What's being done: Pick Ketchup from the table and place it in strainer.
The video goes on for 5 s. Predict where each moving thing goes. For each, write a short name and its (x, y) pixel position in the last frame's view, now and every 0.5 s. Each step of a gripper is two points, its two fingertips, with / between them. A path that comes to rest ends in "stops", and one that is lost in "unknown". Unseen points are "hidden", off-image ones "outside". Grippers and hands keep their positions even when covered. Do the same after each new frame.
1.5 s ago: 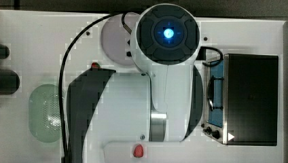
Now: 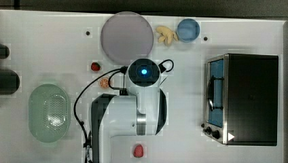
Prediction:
red ketchup bottle: hidden hidden (138, 92) (138, 91) (138, 88) (137, 87) (112, 91) (71, 104) (49, 107) (50, 107) (53, 112)
gripper: (151, 97)/(129, 97) (152, 87)/(131, 92) (152, 91)/(133, 95) (149, 98)/(134, 101) (149, 95)/(137, 97) (151, 93)/(135, 96) (124, 93)/(106, 97) (78, 111)/(61, 113) (55, 114)/(38, 114) (54, 113)/(37, 112) (62, 116)/(40, 115)

